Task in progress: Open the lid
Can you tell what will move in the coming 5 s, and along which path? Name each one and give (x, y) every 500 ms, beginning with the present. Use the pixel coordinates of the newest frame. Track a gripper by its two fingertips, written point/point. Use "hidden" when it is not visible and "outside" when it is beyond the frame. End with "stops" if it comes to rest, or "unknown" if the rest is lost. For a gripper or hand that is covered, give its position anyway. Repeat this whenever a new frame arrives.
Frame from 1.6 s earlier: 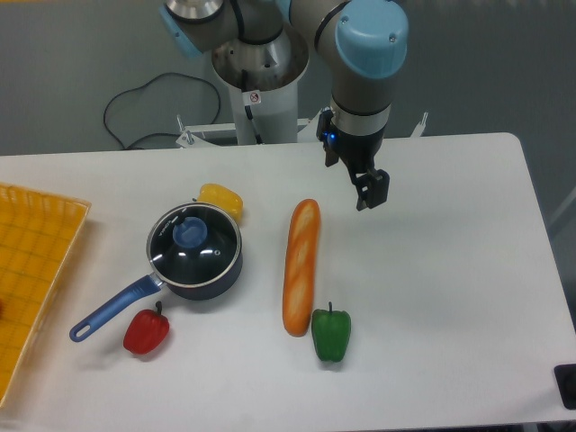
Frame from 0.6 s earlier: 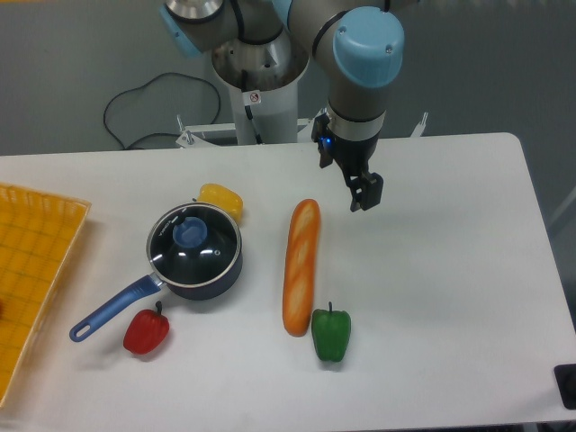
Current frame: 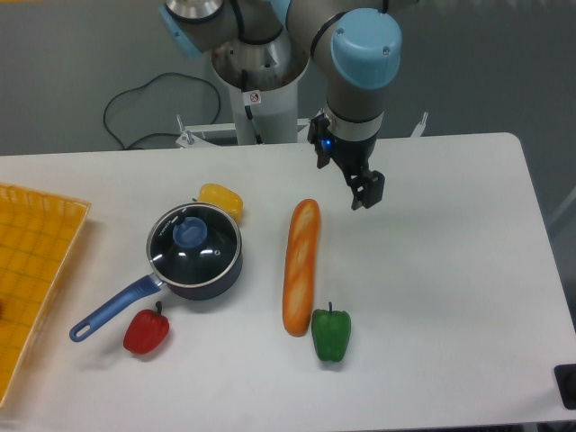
gripper: (356, 205)/(324, 167) (343, 210)/(310, 173) (326, 215)/(295, 176) (296, 222)/(262, 185) (278, 230)/(245, 194) (272, 235)/(239, 198) (273, 236)/(239, 199) (281, 231)/(248, 195) (283, 232)/(249, 196) (285, 234)/(251, 198) (277, 236)/(244, 200)

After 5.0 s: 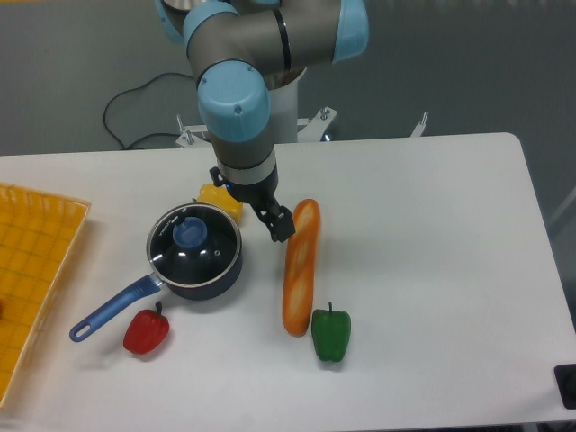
gripper: (277, 236)/(244, 200) (276, 236)/(243, 200) (276, 236)/(243, 200) (276, 236)/(243, 200) (277, 238)/(244, 201) (277, 238)/(243, 202) (264, 248)/(231, 213) (252, 254)/(218, 220) (236, 260)/(202, 229) (224, 254)/(189, 222) (211, 250)/(177, 220)

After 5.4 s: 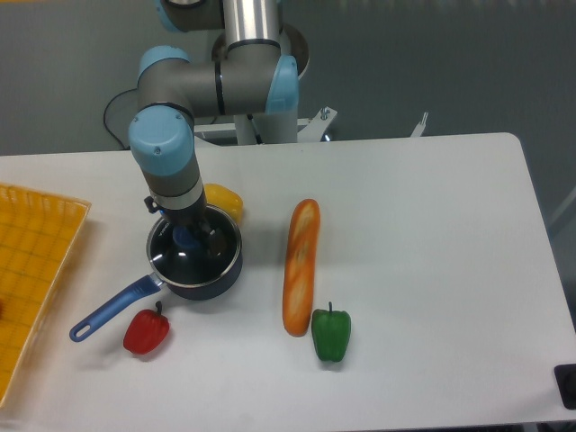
gripper: (211, 250)/(177, 220) (210, 250)/(177, 221) (210, 251)/(177, 221) (210, 251)/(177, 221) (207, 249)/(181, 226) (204, 250)/(181, 228) (205, 251)/(181, 230) (209, 250)/(181, 226) (212, 249)/(179, 220) (207, 247)/(184, 227) (205, 247)/(186, 230)

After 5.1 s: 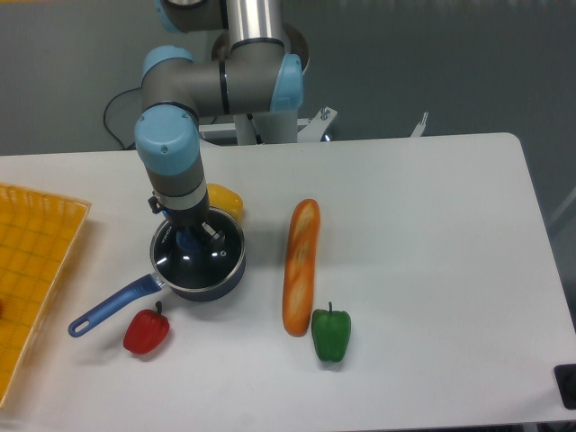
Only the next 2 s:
glass lid with blue knob: (198, 248) (204, 255) (233, 250) (262, 246) (284, 243)
gripper: (205, 248)/(186, 231) (212, 254)/(192, 236) (240, 252)/(223, 232) (272, 244)/(257, 222) (299, 241)/(284, 219)

